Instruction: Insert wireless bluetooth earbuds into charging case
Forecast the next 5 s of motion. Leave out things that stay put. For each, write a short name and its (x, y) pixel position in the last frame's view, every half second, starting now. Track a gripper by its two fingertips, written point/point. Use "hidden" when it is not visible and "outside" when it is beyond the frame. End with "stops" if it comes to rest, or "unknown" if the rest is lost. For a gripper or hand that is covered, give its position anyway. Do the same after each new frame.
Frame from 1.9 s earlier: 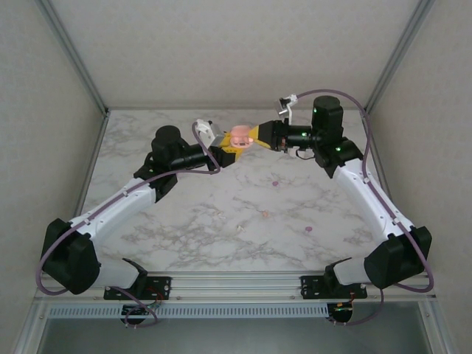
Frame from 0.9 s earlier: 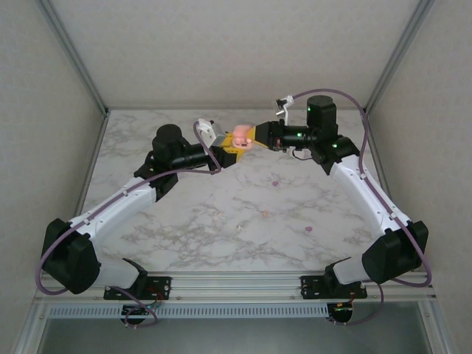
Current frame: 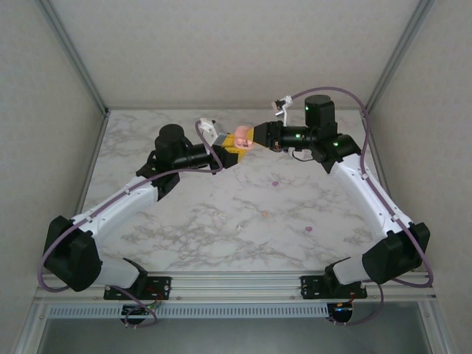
peach-pink charging case: (244, 137) (245, 137) (245, 138) (246, 138) (246, 138) (239, 139) (229, 140) (226, 139) stops
peach-pink earbud: (248, 142) (249, 142) (249, 142) (250, 142) (250, 143) (244, 144) (234, 144) (231, 143) stops
robot's left gripper: (242, 142)/(245, 151) (242, 142)/(245, 150) (243, 142)/(246, 151) (242, 142)/(246, 150) (244, 143)/(247, 151) (238, 141)/(242, 149) (225, 142)/(230, 150) stops
robot's right gripper: (247, 137)/(250, 138) (247, 135)/(252, 137) (249, 134)/(255, 137) (254, 136)/(258, 137) (251, 138)/(254, 139) (276, 143)/(284, 145) (272, 202)/(282, 206) (261, 210)/(270, 213) (257, 209)/(265, 211) (251, 206)/(260, 207) (252, 202)/(261, 203)

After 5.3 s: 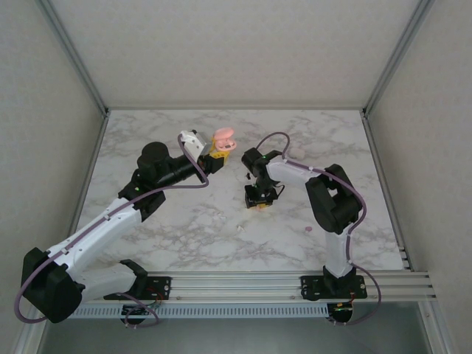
peach-pink charging case: (225, 139) (225, 139) (225, 139) (225, 138) (229, 138) (238, 138) (245, 139) (246, 140) stops
peach-pink earbud: (258, 209) (259, 209) (259, 209) (255, 176) (251, 154) (246, 147) (242, 142) (241, 141) (241, 143) (243, 145) (244, 147)
robot's left gripper: (222, 143)/(228, 151) (222, 143)/(228, 151) (222, 143)/(228, 151) (220, 141)/(225, 149) (227, 142)/(232, 149) (241, 145)/(245, 154) (243, 142)/(248, 150) (245, 142)/(249, 151) stops
robot's right gripper: (251, 208)/(259, 207) (256, 209)/(261, 208) (257, 207)/(260, 206) (254, 176)/(256, 176) (253, 149)/(253, 151) (246, 143)/(247, 144) (243, 142)/(245, 143) (240, 139)/(243, 140) (240, 141)/(244, 142) stops

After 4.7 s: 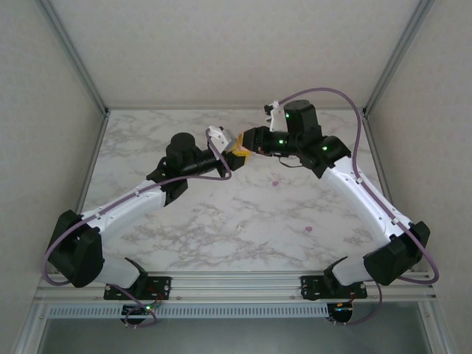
robot's left gripper: (246, 144)/(250, 152) (248, 145)/(252, 153) (248, 144)/(252, 152) (247, 144)/(251, 152) (244, 146)/(248, 155) (244, 146)/(249, 154) (248, 139)/(252, 147) (249, 136)/(253, 145) (248, 136)/(253, 147) (238, 137)/(247, 152) (187, 124)/(214, 138)
robot's right gripper: (240, 141)/(244, 142) (242, 142)/(248, 143) (244, 142)/(251, 143) (261, 131)/(270, 132) (245, 125)/(255, 129) (255, 141)/(263, 146) (252, 136)/(254, 143) (252, 135)/(253, 140) (252, 136)/(253, 140) (258, 134)/(259, 138) (261, 149)/(265, 153)

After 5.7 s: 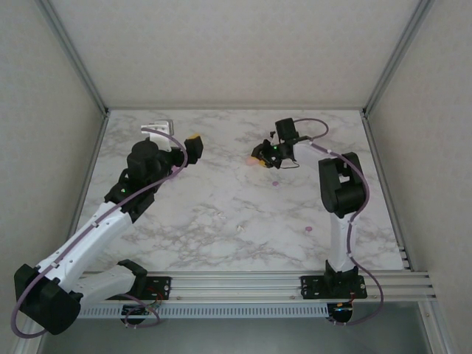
purple charging case: (170, 172) (170, 172) (170, 172) (170, 172) (170, 172) (170, 172) (170, 172) hidden (229, 149) (233, 147) (235, 147)
robot's left gripper: (169, 133)/(197, 136) (166, 135)/(195, 136) (165, 134)/(194, 133) (154, 153)/(178, 148) (159, 163)/(178, 168) (165, 171)/(179, 178) (167, 172)/(177, 176) (173, 170)/(181, 174) (219, 147)/(225, 154) (231, 148)/(236, 157) (232, 148)/(236, 157)
robot's right gripper: (252, 157)/(256, 161) (249, 156)/(256, 160) (254, 159)/(264, 165) (260, 147)/(273, 152) (265, 148)/(279, 153) (266, 154)/(280, 159) (266, 155)/(280, 160) (267, 157)/(281, 162) (267, 142)/(277, 149) (249, 139)/(256, 144) (238, 145)/(245, 149)

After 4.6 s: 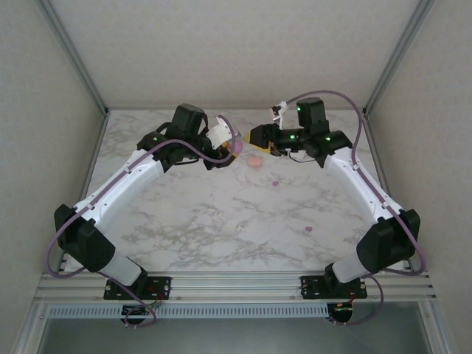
purple charging case: (235, 147) (235, 148) (236, 149) (240, 146) (251, 125) (247, 126) (244, 127) (244, 132) (244, 138) (245, 134) (247, 122)
robot's left gripper: (232, 147)/(236, 156) (232, 147)/(236, 157) (232, 149)/(236, 159) (224, 142)/(234, 161) (220, 124)/(231, 141) (236, 121)/(244, 138) (244, 123)/(249, 136) (243, 129)/(247, 139) (244, 136)/(247, 146) (242, 131)/(246, 148) (235, 117)/(242, 135)
robot's right gripper: (245, 140)/(252, 145) (237, 145)/(244, 149) (233, 148)/(238, 151) (243, 143)/(245, 145) (256, 123)/(256, 126) (251, 125)/(251, 128) (249, 126)/(249, 130) (248, 128)/(249, 135) (246, 136)/(250, 144) (245, 138)/(246, 141) (249, 120)/(249, 124)

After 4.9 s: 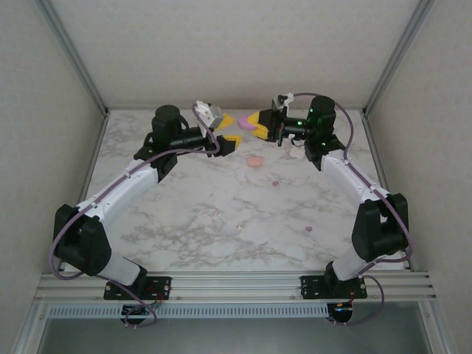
purple charging case: (248, 123) (244, 119) (243, 120) (243, 120) (243, 120) (244, 122) (246, 127) (249, 134) (251, 138) stops
robot's left gripper: (235, 121)/(242, 138) (241, 116)/(247, 133) (244, 118)/(248, 132) (244, 118)/(248, 132) (244, 118)/(248, 131) (244, 120)/(248, 131) (245, 127)/(248, 137) (248, 135)/(250, 143) (251, 139)/(252, 148) (250, 139)/(252, 148) (251, 144)/(252, 153)
robot's right gripper: (249, 123)/(249, 127) (245, 120)/(245, 124) (245, 122)/(244, 125) (245, 121)/(244, 125) (245, 121)/(244, 125) (245, 122)/(244, 126) (252, 125)/(256, 132) (252, 156)/(267, 146) (254, 150)/(268, 140) (257, 148)/(271, 141) (261, 140)/(276, 137)

